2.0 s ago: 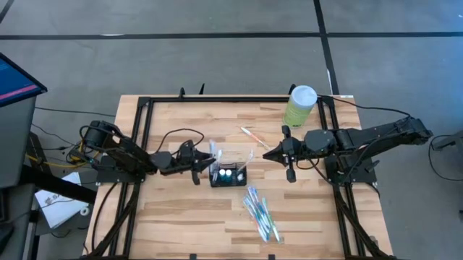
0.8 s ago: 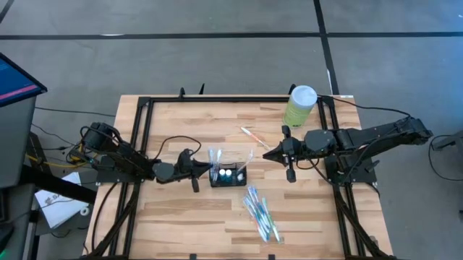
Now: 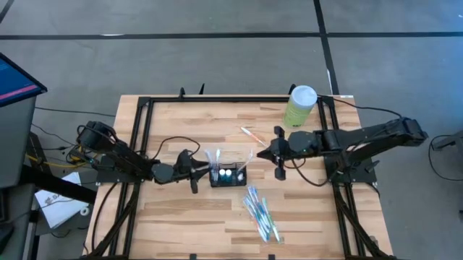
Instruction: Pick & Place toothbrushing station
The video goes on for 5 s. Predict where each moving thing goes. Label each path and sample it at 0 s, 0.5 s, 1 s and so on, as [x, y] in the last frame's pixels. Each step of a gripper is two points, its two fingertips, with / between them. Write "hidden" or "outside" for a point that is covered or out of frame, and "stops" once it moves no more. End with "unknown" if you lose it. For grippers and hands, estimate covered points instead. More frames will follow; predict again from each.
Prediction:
orange wrapped toothbrush: [255, 139] [255, 139] [255, 139] [255, 139] [255, 139] [256, 139] [255, 140] [254, 140] [253, 131] [251, 123] [240, 127]
robot's left gripper: [210, 163]/[211, 168] [200, 156]/[202, 161] [199, 153]/[201, 158] [197, 152]/[199, 157] [197, 152]/[199, 158] [197, 152]/[199, 157] [197, 152]/[199, 157] [197, 152]/[199, 157] [197, 152]/[199, 157] [197, 153]/[198, 159] [195, 152]/[195, 158]
robot's right gripper: [257, 156]/[257, 155] [261, 146]/[261, 145] [261, 141]/[262, 139] [264, 137]/[265, 135] [264, 142]/[266, 140] [262, 147]/[263, 145] [261, 148]/[263, 145] [262, 145]/[262, 145] [261, 135]/[261, 135] [262, 124]/[262, 124] [253, 128]/[253, 128]

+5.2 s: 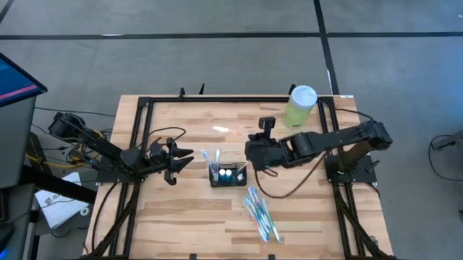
orange wrapped toothbrush: [234, 132] [226, 159] [221, 182] [217, 190] [217, 192] [216, 193] [215, 191] [214, 188] [214, 191] [211, 191] [210, 190]
robot's left gripper: [194, 152]/[194, 157] [192, 154]/[191, 159] [197, 155]/[194, 158] [204, 167]/[201, 169] [208, 172]/[205, 173] [211, 185]/[207, 185] [211, 191]/[208, 191] [211, 194]/[208, 194] [213, 190]/[210, 191] [213, 192]/[211, 192] [212, 194]/[211, 195]
robot's right gripper: [250, 135]/[250, 135] [242, 158]/[242, 158] [236, 176]/[236, 176] [232, 184]/[232, 184] [232, 184]/[232, 184] [231, 186]/[231, 186] [229, 186]/[229, 186] [226, 181]/[226, 181] [228, 191]/[228, 191] [223, 184]/[223, 184] [220, 183]/[220, 183]

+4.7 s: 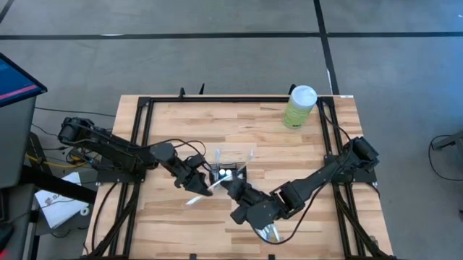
orange wrapped toothbrush: [209, 189] [210, 190] [211, 191] [208, 189] [204, 182] [204, 177] [207, 176] [210, 176] [213, 173] [215, 170] [218, 171]
robot's left gripper: [212, 195]/[210, 195] [212, 195]/[212, 195] [212, 197]/[212, 197] [208, 196]/[208, 196] [206, 188]/[206, 188] [204, 173]/[204, 173] [206, 174]/[206, 175] [214, 175]/[214, 176] [218, 170]/[218, 170] [218, 168]/[218, 169] [223, 168]/[223, 169]
robot's right gripper: [222, 183]/[222, 183] [221, 184]/[221, 184] [225, 186]/[225, 185] [234, 188]/[233, 185] [249, 179]/[249, 175] [256, 173]/[256, 170] [262, 163]/[264, 160] [270, 154]/[272, 151] stops

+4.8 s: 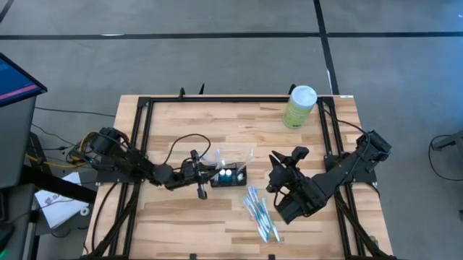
robot's left gripper: [221, 168]/[221, 168] [223, 170]/[223, 171] [223, 170]/[223, 171] [222, 169]/[223, 173] [220, 166]/[221, 170] [225, 159]/[226, 162] [228, 159]/[228, 163] [228, 158]/[229, 161] [229, 159]/[229, 165] [230, 159]/[230, 165] [236, 160]/[236, 165]

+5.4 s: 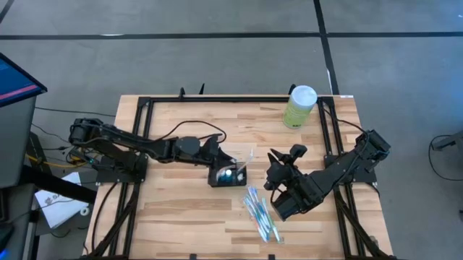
orange wrapped toothbrush: [224, 172] [219, 170] [213, 169] stops
robot's left gripper: [235, 162]/[235, 163] [227, 162]/[227, 163] [213, 158]/[213, 159] [213, 161]/[213, 162] [213, 163]/[214, 166] [211, 163]/[212, 168] [208, 158]/[210, 166] [205, 161]/[206, 170] stops
robot's right gripper: [269, 152]/[271, 149] [269, 153]/[271, 150] [268, 153]/[270, 150] [268, 153]/[270, 150] [268, 154]/[270, 150] [268, 161]/[270, 158] [263, 174]/[265, 171] [264, 186]/[266, 183] [259, 197]/[260, 194] stops

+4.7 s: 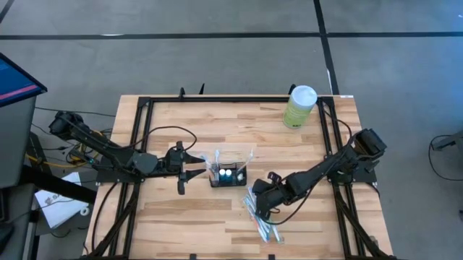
lavender wrapped toothbrush: [259, 207] [259, 207] [259, 207] [259, 207] [260, 207] [260, 207] [262, 205] [267, 198] [267, 197] [258, 194] [252, 192]
green wrapped toothbrush: [271, 220] [271, 220] [271, 220] [271, 220] [271, 220] [272, 220] [276, 214] [292, 190] hidden hidden [299, 181]
robot's right gripper: [257, 198]/[258, 196] [255, 202]/[256, 199] [256, 202]/[256, 201] [255, 201]/[255, 200] [254, 205]/[256, 199] [252, 204]/[254, 199] [252, 205]/[253, 200] [253, 202]/[253, 202] [249, 198]/[249, 198] [250, 196]/[250, 196] [248, 189]/[248, 189]

